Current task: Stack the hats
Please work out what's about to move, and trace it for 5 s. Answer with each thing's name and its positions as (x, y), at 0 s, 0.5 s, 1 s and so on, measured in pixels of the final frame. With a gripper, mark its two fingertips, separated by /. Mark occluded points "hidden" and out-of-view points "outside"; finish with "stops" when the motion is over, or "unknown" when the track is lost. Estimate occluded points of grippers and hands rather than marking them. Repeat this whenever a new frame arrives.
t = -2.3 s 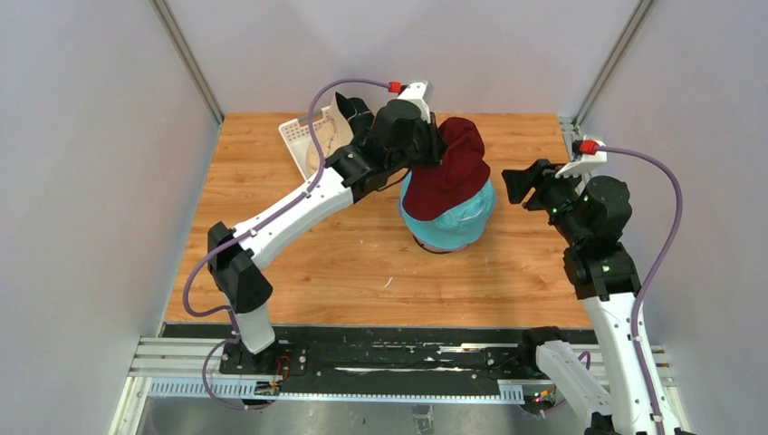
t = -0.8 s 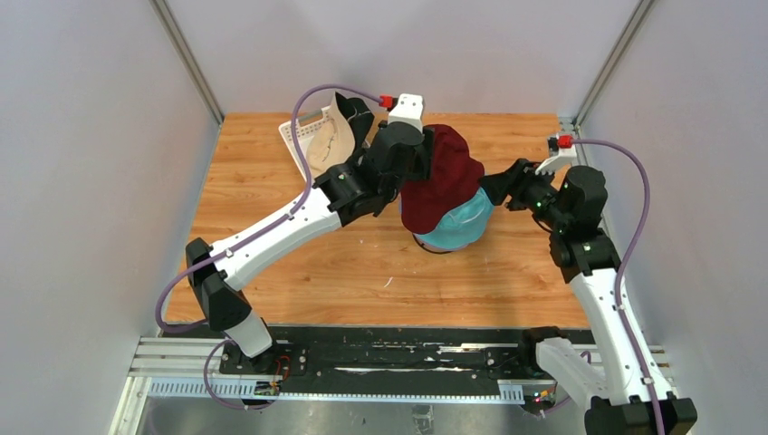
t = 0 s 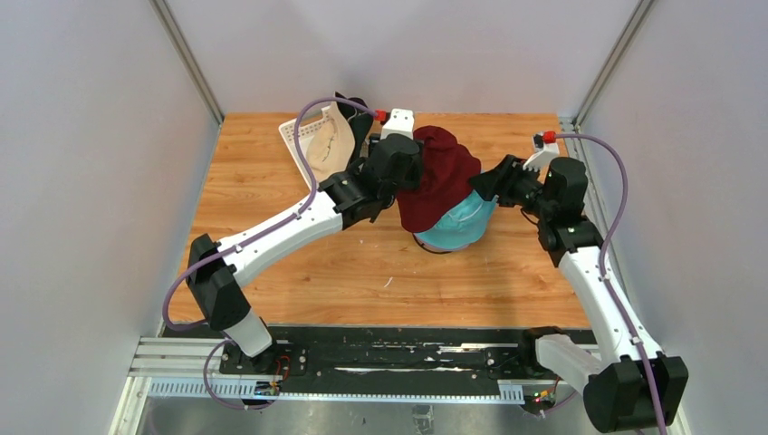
maroon bucket hat: (436, 177) (435, 177) (434, 177) (435, 177) (436, 177) (437, 177) (446, 180) (451, 185) (454, 188) (459, 191) (465, 192)
robot's left gripper: (390, 161)/(414, 164) (391, 160)/(414, 163) (391, 161)/(415, 164) (393, 162)/(417, 165) (394, 161)/(418, 165) (398, 161)/(421, 164) (400, 160)/(425, 164) (402, 160)/(427, 164) (395, 150)/(421, 154) (384, 151)/(410, 155) (382, 177)/(407, 180)
robot's right gripper: (470, 179)/(484, 181) (465, 175)/(478, 177) (468, 174)/(474, 175) (471, 176)/(478, 177) (469, 171)/(474, 171) (477, 174)/(478, 174) (495, 184)/(496, 184) (503, 194)/(504, 194) (503, 200)/(504, 200) (504, 203)/(505, 203) (502, 193)/(503, 193)

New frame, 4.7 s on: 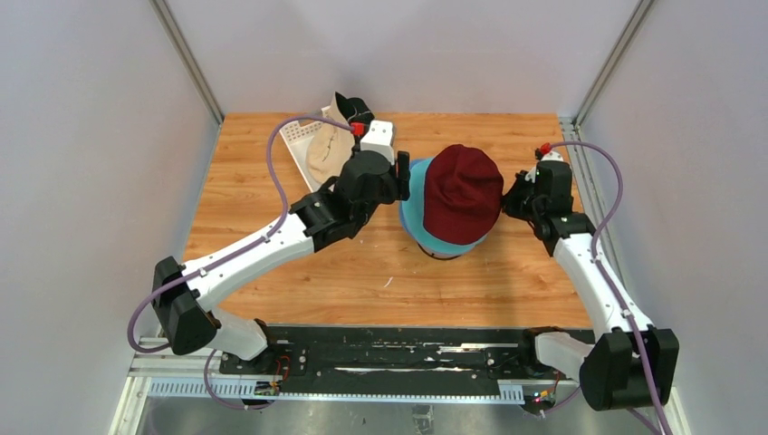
robot's left gripper: (383, 168)/(409, 171) (384, 180)/(408, 183) (391, 182)/(414, 184) (398, 179)/(421, 182) (408, 174)/(431, 177) (407, 164)/(430, 167) (380, 164)/(405, 165) (378, 162)/(399, 161) (381, 165)/(401, 166) (403, 198)/(420, 204) (412, 222)/(427, 227)
robot's right gripper: (504, 200)/(504, 200) (502, 187)/(502, 187) (494, 176)/(495, 176) (490, 169)/(491, 169) (489, 168)/(490, 169) (485, 169)/(485, 169) (483, 169)/(483, 169) (483, 167)/(492, 168) (501, 157)/(517, 160) (507, 152)/(524, 153) (489, 158)/(505, 157)

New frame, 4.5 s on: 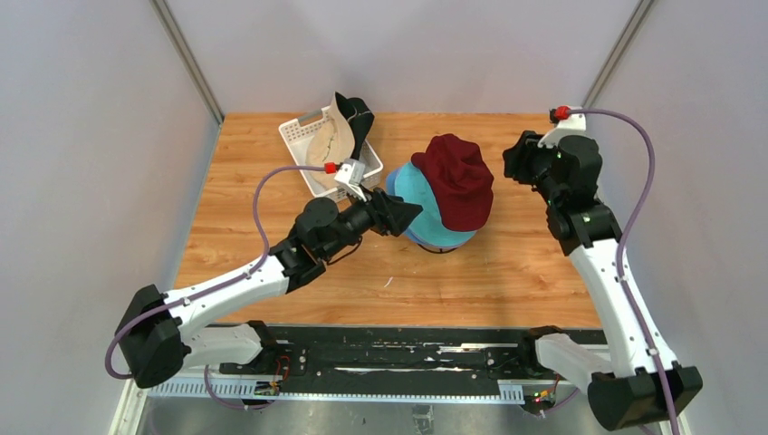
robot's left gripper: (403, 199)/(421, 205) (412, 223)/(427, 228) (433, 241)/(451, 248) (430, 217)/(452, 225) (430, 201)/(454, 210) (441, 196)/(445, 198) (453, 178)/(457, 180) (443, 178)/(457, 184) (403, 170)/(425, 175) (389, 155)/(405, 153) (408, 158)/(416, 155)
robot's right gripper: (507, 152)/(524, 153) (489, 158)/(505, 157) (486, 162)/(502, 160) (485, 161)/(501, 159) (485, 162)/(500, 160) (484, 163)/(500, 161) (477, 163)/(492, 161) (474, 165)/(488, 162) stops

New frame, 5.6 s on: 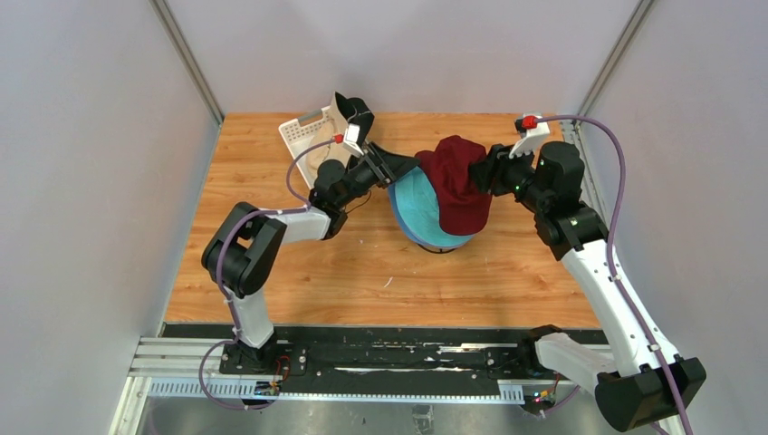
maroon bucket hat: (458, 183) (458, 183) (458, 183) (460, 183) (458, 181) (458, 178) (455, 175) (451, 172) (448, 170) (447, 173) (448, 176)
robot's left gripper: (413, 164)/(419, 159) (416, 161)/(422, 156) (419, 159)/(420, 153) (419, 156)/(416, 150) (416, 150)/(411, 143) (418, 141)/(411, 134) (418, 137)/(409, 128) (412, 134)/(401, 124) (403, 139)/(392, 128) (402, 153)/(392, 142) (414, 173)/(408, 163)
robot's right gripper: (468, 167)/(482, 164) (468, 167)/(482, 164) (467, 167)/(481, 165) (465, 168)/(479, 165) (461, 169)/(475, 167) (459, 162)/(473, 160) (459, 159)/(473, 156) (458, 155)/(472, 153) (454, 156)/(468, 153) stops

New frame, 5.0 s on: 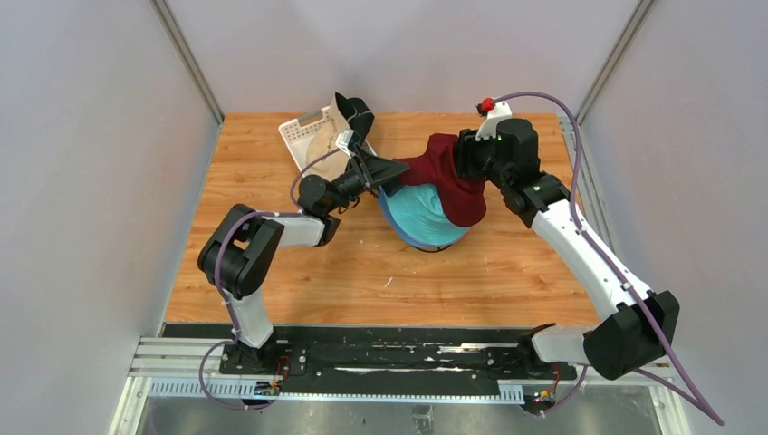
maroon bucket hat: (448, 177) (448, 178) (444, 178) (440, 180) (437, 184) (433, 186) (432, 181) (433, 176) stops
robot's left gripper: (415, 174)/(409, 165) (421, 183)/(419, 179) (419, 177)/(419, 177) (412, 175)/(412, 175) (401, 191)/(401, 191) (396, 190)/(396, 190) (397, 176)/(397, 176) (399, 171)/(399, 171) stops
robot's right gripper: (449, 156)/(463, 154) (448, 156)/(462, 154) (448, 156)/(463, 154) (449, 156)/(463, 153) (451, 155)/(465, 153) (459, 156)/(474, 153) (486, 167)/(501, 167) (478, 184)/(487, 187) (479, 180)/(483, 186) (477, 178)/(476, 184) (478, 178)/(478, 178)

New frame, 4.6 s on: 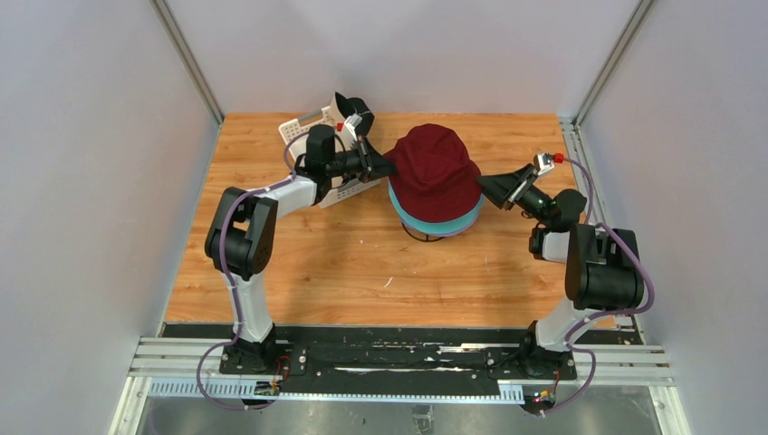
robot's right gripper: (478, 177)/(476, 182) (477, 181)/(477, 181) (484, 187)/(485, 187) (488, 209)/(488, 209) (487, 196)/(499, 202) (478, 183)/(486, 188) (477, 179)/(481, 186) (480, 174)/(478, 179) (481, 172)/(479, 178) (480, 173)/(477, 178) (466, 169)/(463, 174)

